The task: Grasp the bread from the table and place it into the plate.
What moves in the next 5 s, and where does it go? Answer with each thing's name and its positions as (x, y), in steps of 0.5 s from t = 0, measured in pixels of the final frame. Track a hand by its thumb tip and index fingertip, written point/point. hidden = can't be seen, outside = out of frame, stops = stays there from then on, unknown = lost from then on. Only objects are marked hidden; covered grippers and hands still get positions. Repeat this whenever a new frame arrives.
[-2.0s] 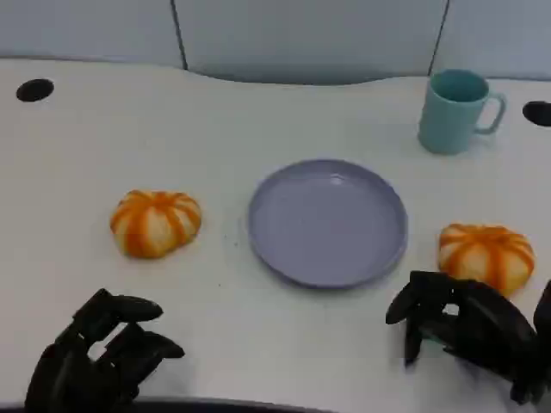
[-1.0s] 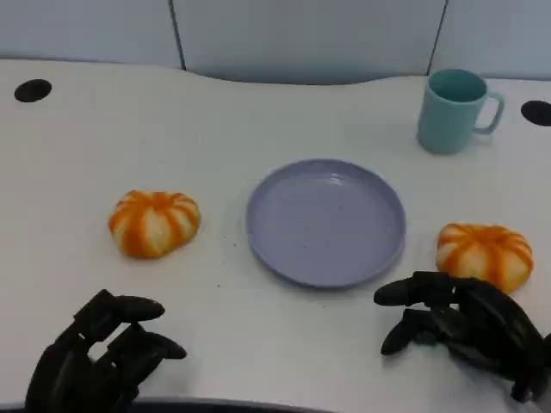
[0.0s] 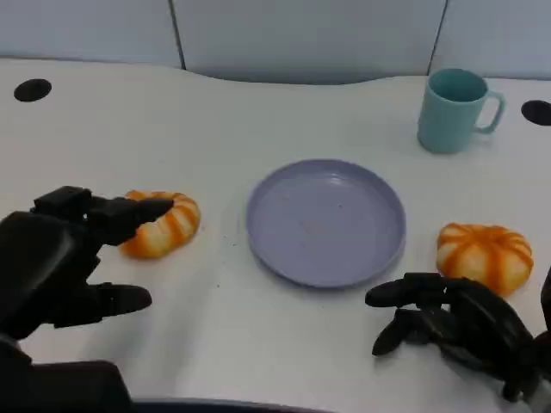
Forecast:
orange striped bread roll: (155, 224) (155, 224) (155, 224) (155, 224) (155, 224) (155, 224) (156, 225) (154, 231) (154, 222) (181, 175) (246, 149)
left robot hand: (151, 299)/(173, 203) (145, 257)/(160, 156) (145, 246)/(155, 153) (152, 248)/(161, 175) (160, 248)/(169, 193) (163, 250)/(173, 202) (162, 253)/(174, 209) (158, 256)/(170, 215) (159, 246)/(163, 208) (181, 204)/(189, 161) (238, 182)/(253, 136)
right robot hand: (374, 354)/(366, 299) (375, 359)/(364, 302) (375, 361)/(364, 304) (376, 360)/(365, 304) (376, 359)/(366, 304) (378, 363)/(370, 308) (380, 370)/(375, 314) (383, 375)/(376, 319) (382, 371)/(375, 316) (383, 367)/(373, 312) (382, 363)/(370, 308)

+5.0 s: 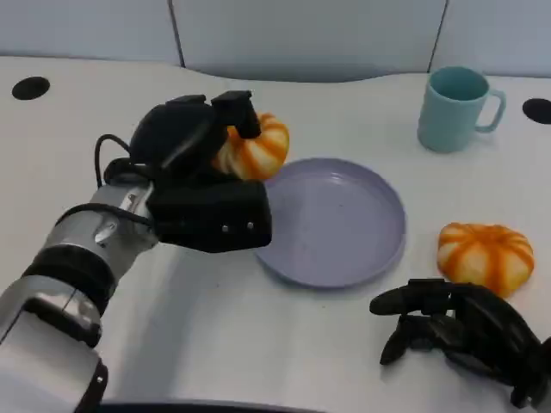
orange striped bread roll: (246, 149) (325, 159) (330, 190) (327, 210) (324, 229) (322, 244) stops
left robot hand: (238, 182)/(253, 136) (310, 191)/(330, 145) (319, 219)/(337, 176) (316, 218)/(337, 169) (314, 217)/(337, 161) (306, 215)/(329, 149) (267, 215)/(284, 133) (216, 251)/(230, 170) (178, 312)/(193, 251) (183, 340)/(187, 303) (181, 342)/(177, 306)
right robot hand: (382, 363)/(370, 308) (381, 366)/(366, 311) (378, 369)/(361, 315) (378, 370)/(361, 316) (378, 371)/(361, 318) (378, 371)/(362, 318) (378, 368)/(363, 313) (377, 366)/(363, 312) (378, 364)/(364, 311) (379, 364)/(366, 312) (380, 361)/(371, 308)

